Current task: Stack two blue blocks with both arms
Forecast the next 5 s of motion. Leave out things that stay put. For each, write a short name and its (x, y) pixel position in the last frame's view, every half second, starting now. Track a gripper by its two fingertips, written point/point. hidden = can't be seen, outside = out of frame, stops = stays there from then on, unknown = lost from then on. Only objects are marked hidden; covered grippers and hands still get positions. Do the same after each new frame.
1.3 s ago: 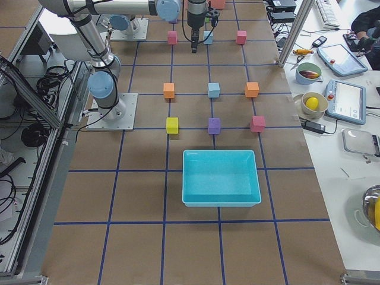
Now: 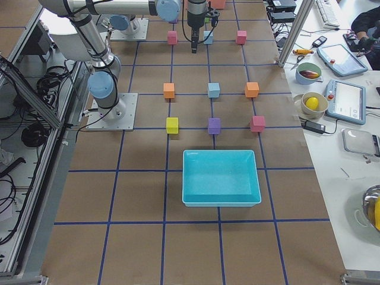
light blue block: (214, 90) (214, 90) (214, 90) (214, 90) (214, 90) (214, 90) (210, 83) (201, 68) (193, 59) (189, 60) (187, 60)
right gripper: (194, 53)/(194, 48) (202, 64)/(202, 59) (210, 76)/(210, 70) (217, 87)/(217, 81) (217, 91)/(216, 85) (216, 94)/(215, 88) (211, 88)/(210, 82) (202, 73)/(202, 67) (194, 64)/(194, 58) (190, 64)/(190, 58) (189, 64)/(189, 58)
left gripper: (195, 26)/(195, 22) (199, 27)/(199, 22) (203, 27)/(203, 23) (207, 28)/(207, 24) (209, 34)/(209, 29) (209, 38)/(209, 33) (209, 39)/(209, 34) (210, 36)/(210, 31) (210, 34)/(210, 29) (208, 33)/(208, 28) (205, 35)/(205, 30)

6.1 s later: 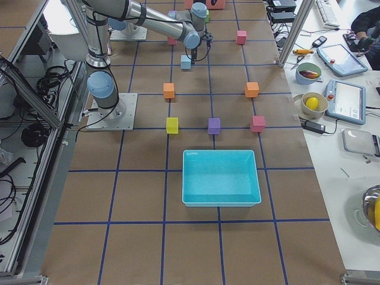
right gripper: (193, 64)/(194, 58) (195, 61)/(196, 56) (198, 59)/(198, 54) (200, 57)/(200, 51) (200, 53)/(200, 48) (200, 54)/(200, 49) (200, 55)/(200, 50) (197, 54)/(197, 50) stops
left gripper: (195, 43)/(195, 39) (193, 47)/(193, 42) (191, 51)/(191, 46) (189, 54)/(189, 49) (187, 56)/(187, 51) (187, 57)/(187, 51) (186, 58)/(187, 51) (187, 57)/(188, 51) (189, 56)/(189, 49) (192, 45)/(192, 39) (194, 36)/(194, 31)

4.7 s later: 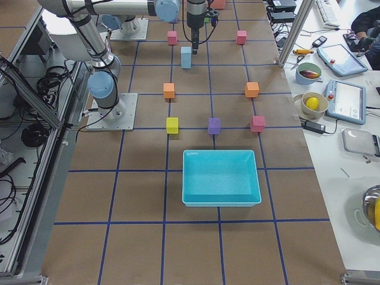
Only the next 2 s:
left gripper: (194, 41)/(194, 36) (195, 34)/(195, 30) (195, 29)/(195, 24) stops

